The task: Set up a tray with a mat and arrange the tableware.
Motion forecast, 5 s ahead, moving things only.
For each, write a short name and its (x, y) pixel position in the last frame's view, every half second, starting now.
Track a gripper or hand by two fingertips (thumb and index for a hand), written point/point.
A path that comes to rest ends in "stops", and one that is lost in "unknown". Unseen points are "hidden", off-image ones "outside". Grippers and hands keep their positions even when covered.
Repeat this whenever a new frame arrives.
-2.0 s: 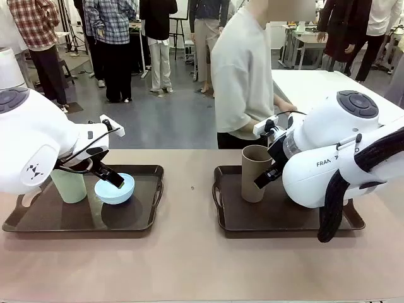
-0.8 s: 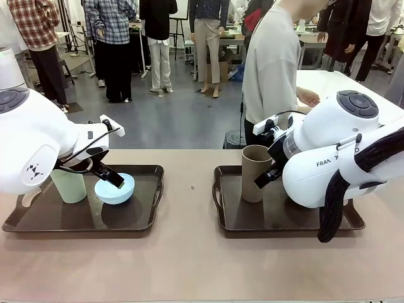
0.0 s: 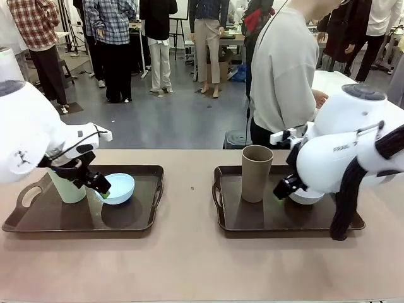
beige cloth mat: hidden (328, 107) (328, 106) (330, 101) (331, 97) (323, 104) (316, 112) (297, 115) (278, 118) (266, 128) (265, 133)
hand on the left: outside outside outside outside (339, 96)/(344, 100) (322, 103)/(326, 107) (305, 108)/(309, 113) (283, 109)/(285, 116) (261, 111)/(262, 118) (245, 120)/(243, 127) (242, 125)/(240, 132)
hand on the right: (321, 103)/(330, 100) (324, 104)/(333, 105) (326, 104)/(335, 104) (325, 94)/(334, 94) (322, 86)/(331, 86) (315, 93)/(324, 92) (311, 98)/(320, 98) (301, 102)/(307, 102) (288, 104)/(293, 104) (282, 113)/(288, 116) (284, 121)/(290, 124)
robot's left gripper: (106, 196)/(83, 186) (84, 190)/(58, 181) (77, 193)/(50, 184) (68, 176)/(46, 176) (26, 162)/(14, 179) outside outside stops
robot's right gripper: (301, 189)/(278, 201) (343, 184)/(315, 194) (351, 185)/(322, 194) (368, 178)/(341, 175) outside/(389, 161) outside outside stops

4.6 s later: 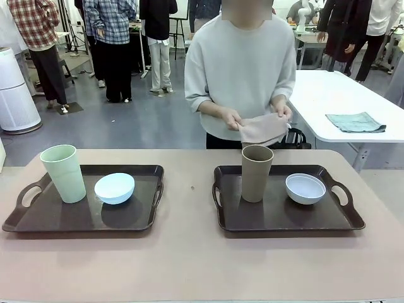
beige cloth mat: (264, 130) (266, 134) (267, 139) (269, 142) (268, 141) (266, 141) (260, 138) (267, 131) (272, 137) (268, 138) (268, 138)
hand on the left: (242, 122)/(239, 129) (242, 126)/(240, 133) (243, 129)/(240, 136) (243, 132)/(240, 138) (242, 130)/(239, 136) (241, 129)/(237, 136) (233, 131)/(230, 138) (239, 140)/(240, 146) (257, 118)/(261, 126) (263, 111)/(266, 121) (262, 110)/(262, 120)
hand on the right: (281, 116)/(287, 119) (284, 122)/(291, 125) (288, 128)/(295, 131) (290, 133)/(298, 136) (290, 134)/(297, 137) (288, 134)/(295, 138) (283, 127)/(290, 131) (282, 110)/(290, 113) (270, 112)/(278, 115) (267, 112)/(274, 117) (264, 110)/(270, 115)
robot's left gripper: outside outside outside outside outside outside (5, 141)/outside (64, 119)/(50, 127) (101, 148)/(95, 137) (105, 149)/(100, 136) (122, 143)/(118, 127)
robot's right gripper: outside outside outside outside outside outside outside (403, 182)/(383, 160) (387, 202)/(358, 190) (384, 202)/(355, 190) (371, 194)/(343, 186)

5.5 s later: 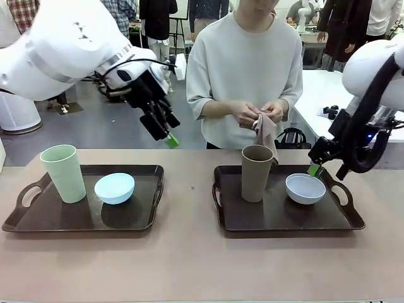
beige cloth mat: (266, 138) (264, 137) (263, 137) (262, 138) (264, 138) (265, 138) (258, 136) (250, 131) stops
hand on the left: (260, 112)/(258, 118) (259, 113)/(258, 118) (259, 112)/(256, 119) (260, 112)/(256, 119) (251, 119)/(246, 125) (234, 120)/(230, 126) (224, 106)/(221, 111) (233, 94)/(230, 98) (247, 95)/(245, 101) (254, 97)/(250, 103) (257, 97)/(254, 102)
hand on the right: (262, 110)/(266, 115) (261, 108)/(265, 114) (258, 107)/(264, 114) (260, 110)/(263, 116) (275, 116)/(279, 121) (292, 122)/(299, 125) (293, 122)/(299, 125) (276, 112)/(278, 118) (256, 97)/(257, 104) (260, 97)/(261, 104) (263, 97)/(262, 104)
robot's left gripper: (175, 146)/(177, 127) (202, 156)/(207, 137) (208, 161)/(207, 145) (210, 160)/(208, 144) (213, 171)/(213, 153) (219, 180)/(220, 161) (233, 183)/(235, 163) (238, 183)/(238, 166) (239, 182)/(238, 165) (244, 188)/(244, 171) (250, 187)/(249, 169)
robot's right gripper: (338, 179)/(311, 175) (332, 180)/(305, 176) (333, 177)/(306, 173) (337, 179)/(309, 176) (345, 187)/(316, 184) (340, 191)/(311, 188) (333, 189)/(305, 187) (329, 190)/(301, 187) (330, 190)/(301, 187) (331, 190)/(303, 187) (334, 191)/(305, 188)

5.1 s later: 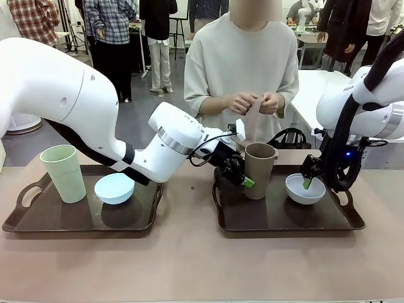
brown cup: (258, 171) (263, 170) (265, 170) (266, 170) (263, 162) (255, 134) (252, 126) stops
white bowl: (306, 189) (306, 189) (305, 189) (302, 191) (305, 183) (320, 144) (328, 125) stops
beige cloth mat: (252, 131) (253, 132) (256, 135) (257, 133) (257, 123) (255, 106) (258, 122) (277, 155) (289, 178) (289, 195) (289, 205)
hand on the left: (258, 97)/(254, 102) (258, 101)/(255, 105) (241, 105)/(241, 111) (216, 104)/(218, 112) (203, 90)/(209, 98) (202, 60)/(208, 69) (206, 97)/(211, 104) (215, 153)/(218, 160) (222, 184)/(221, 192) (223, 191)/(219, 200) (219, 172)/(214, 180)
hand on the right: (264, 97)/(263, 104) (262, 101)/(262, 106) (275, 105)/(275, 111) (298, 108)/(302, 112) (314, 90)/(309, 97) (322, 64)/(313, 71) (321, 92)/(317, 99) (343, 145)/(349, 150) (372, 181)/(382, 184) (370, 191)/(379, 194) (334, 171)/(341, 174)
robot's left gripper: (253, 185)/(251, 168) (264, 189)/(262, 172) (269, 184)/(269, 181) (268, 185)/(267, 177) (265, 182)/(263, 166) (259, 157)/(255, 139) (255, 147)/(250, 128) (256, 151)/(251, 132) stops
robot's right gripper: (334, 192)/(306, 188) (332, 196)/(307, 193) (326, 196)/(309, 194) (318, 195)/(316, 195) (321, 187)/(320, 187) (341, 145)/(339, 145) (348, 126)/(347, 126) stops

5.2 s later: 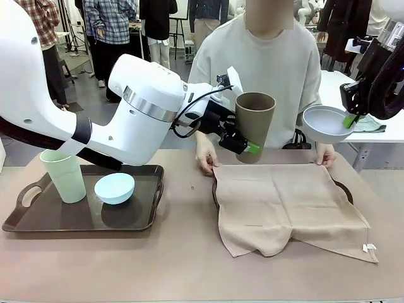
brown cup: (253, 127) (253, 127) (253, 127) (252, 135) (251, 154) (251, 163) (251, 166) (252, 170) (252, 174) stops
white bowl: (328, 124) (329, 125) (329, 125) (324, 137) (311, 166) (305, 179) (303, 181) (301, 184) (299, 187) (297, 191) (298, 191)
hand on the left: (217, 165)/(212, 172) (210, 157)/(205, 164) (203, 150)/(198, 156) (201, 144)/(197, 149) (209, 139)/(206, 145) (211, 138)/(209, 144) (215, 139)/(212, 145) (221, 140)/(219, 147) (228, 141)/(225, 148) (297, 133)/(297, 140) (320, 120)/(323, 125)
hand on the right: (319, 163)/(325, 166) (302, 157)/(308, 160) (286, 150)/(291, 154) (279, 147)/(283, 151) (288, 147)/(292, 152) (289, 148)/(293, 152) (284, 143)/(288, 147) (279, 136)/(283, 139) (273, 128)/(277, 131) (295, 112)/(300, 114) (306, 105)/(313, 104)
robot's left gripper: (257, 150)/(251, 131) (257, 150)/(251, 131) (257, 150)/(251, 131) (255, 154)/(250, 136) (251, 175)/(247, 158) (254, 182)/(251, 164) (257, 187)/(255, 169) (255, 192)/(253, 174) (254, 193)/(252, 175) (253, 194)/(251, 173) (251, 193)/(248, 173)
robot's right gripper: (348, 127)/(347, 127) (348, 127)/(347, 127) (348, 127)/(347, 127) (346, 136)/(344, 135) (327, 180)/(326, 179) (323, 179)/(322, 179) (318, 185)/(317, 185) (316, 183)/(314, 183) (314, 189)/(313, 189) (320, 192)/(306, 191) (322, 188)/(307, 187)

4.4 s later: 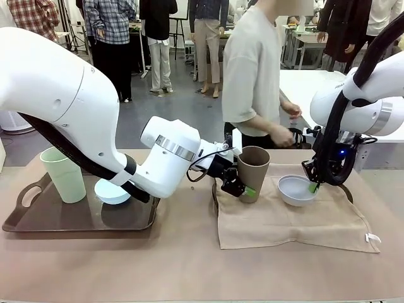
brown cup: (252, 174) (251, 175) (245, 173) stops
teal cloth mat: hidden hidden (355, 122) (355, 122) (351, 122) (332, 118) (316, 115) (309, 114) (278, 115) (240, 116) (193, 114)
hand on the left: (292, 136)/(291, 143) (316, 120)/(319, 125) (336, 119)/(340, 124) (348, 118)/(354, 124) (351, 119)/(356, 126) (339, 117)/(342, 124) (322, 113)/(322, 121) (306, 111)/(304, 120) (269, 109)/(264, 118) (226, 108)/(220, 116) (199, 106)/(196, 113)
hand on the right: (292, 114)/(298, 116) (304, 104)/(311, 104) (316, 108)/(323, 105) (332, 110)/(339, 109) (336, 111)/(344, 112) (323, 107)/(330, 108) (313, 104)/(319, 105) (309, 102)/(314, 104) (284, 104)/(289, 106) (253, 105)/(258, 109) (192, 102)/(197, 104)
robot's left gripper: (253, 194)/(252, 174) (252, 194)/(250, 173) (239, 189)/(232, 172) (207, 188)/(198, 171) (164, 162)/(149, 145) (127, 157)/(106, 143) (128, 158)/(107, 144) (128, 157)/(107, 143) (118, 154)/(97, 142) (65, 147)/(46, 148) (6, 132)/outside
robot's right gripper: (315, 192)/(310, 192) (324, 189)/(304, 187) (340, 175)/(314, 173) (357, 163)/(328, 161) (381, 150)/(348, 150) (383, 156)/(349, 155) (384, 155)/(350, 154) (384, 155)/(350, 154) (389, 158)/(354, 157) outside/(371, 167) outside/(386, 153)

